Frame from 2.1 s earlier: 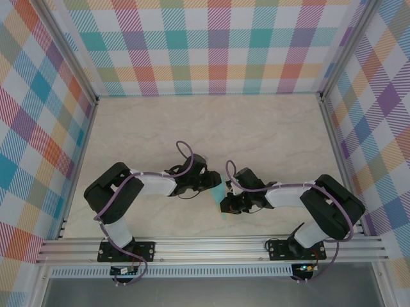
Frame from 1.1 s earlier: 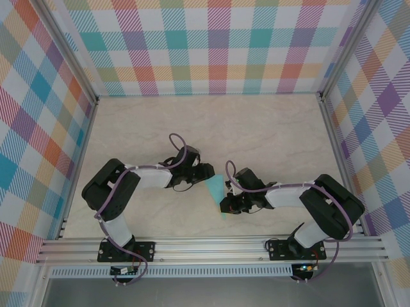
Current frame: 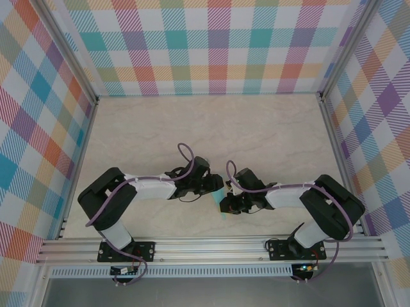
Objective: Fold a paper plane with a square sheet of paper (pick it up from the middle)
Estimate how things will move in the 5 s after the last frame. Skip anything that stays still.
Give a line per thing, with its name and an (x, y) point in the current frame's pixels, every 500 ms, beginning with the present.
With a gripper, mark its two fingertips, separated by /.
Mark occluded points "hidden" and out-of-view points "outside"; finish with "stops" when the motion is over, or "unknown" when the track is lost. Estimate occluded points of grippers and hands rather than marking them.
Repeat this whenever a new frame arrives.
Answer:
teal folded paper plane: (217, 191) (218, 191) (219, 191) (224, 188) (225, 187) (223, 188) (223, 189) (223, 190) (222, 192) stops
robot's left gripper: (214, 187)/(222, 185) (215, 188)/(222, 185) (215, 188)/(222, 185) (220, 186)/(227, 183) (221, 185)/(228, 182) (217, 186)/(226, 184) (213, 185)/(227, 184) (209, 188)/(222, 187) (208, 193)/(214, 192) (205, 193)/(208, 192) (205, 193)/(207, 192)
robot's right gripper: (220, 211)/(220, 211) (222, 213)/(224, 213) (224, 217)/(226, 217) (228, 207)/(233, 208) (234, 205)/(241, 207) (245, 208)/(255, 211) (246, 209)/(257, 213) (245, 209)/(256, 213) (240, 206)/(251, 210) (232, 199)/(242, 202) (224, 197)/(234, 200)

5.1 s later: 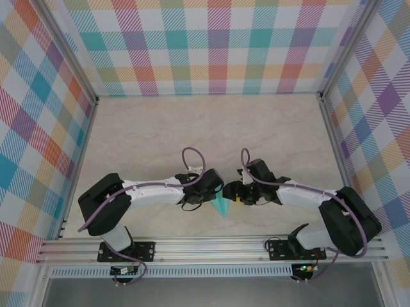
teal folded paper plane: (220, 194) (219, 194) (218, 193) (218, 193) (217, 193) (217, 191) (218, 186) (219, 181) (219, 175) (218, 170) (218, 169)
robot's left gripper: (205, 193)/(207, 192) (205, 193)/(207, 192) (203, 194)/(206, 193) (203, 194)/(205, 193) (203, 193)/(206, 193) (204, 193)/(206, 192) (201, 193)/(204, 192) (187, 193)/(191, 192) (179, 196)/(183, 194) stops
robot's right gripper: (222, 196)/(232, 199) (217, 198)/(227, 201) (214, 198)/(223, 199) (214, 198)/(222, 198) (214, 198)/(222, 198) (215, 199)/(220, 199) (217, 197)/(219, 197) (219, 186)/(221, 186) (218, 186)/(221, 185) (218, 180)/(220, 179) (218, 177)/(221, 176)

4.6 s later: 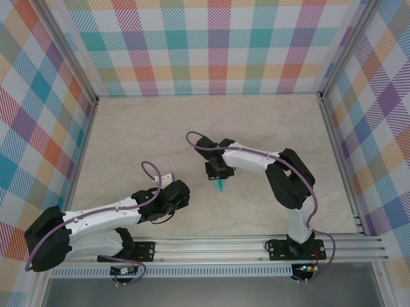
robot's left gripper: (179, 197)/(184, 195) (179, 197)/(184, 196) (180, 196)/(185, 194) (181, 195)/(186, 193) (173, 190)/(182, 187) (158, 187)/(177, 182) (150, 186)/(173, 180) (140, 177)/(164, 172) (124, 169)/(149, 162) (112, 168)/(136, 160) (121, 159)/(144, 154)
robot's right gripper: (218, 176)/(220, 176) (218, 177)/(221, 176) (216, 176)/(223, 176) (220, 164)/(231, 163) (254, 157)/(281, 158) (286, 165)/(311, 169) (280, 161)/(303, 165) (270, 149)/(292, 149) (274, 149)/(296, 151) stops

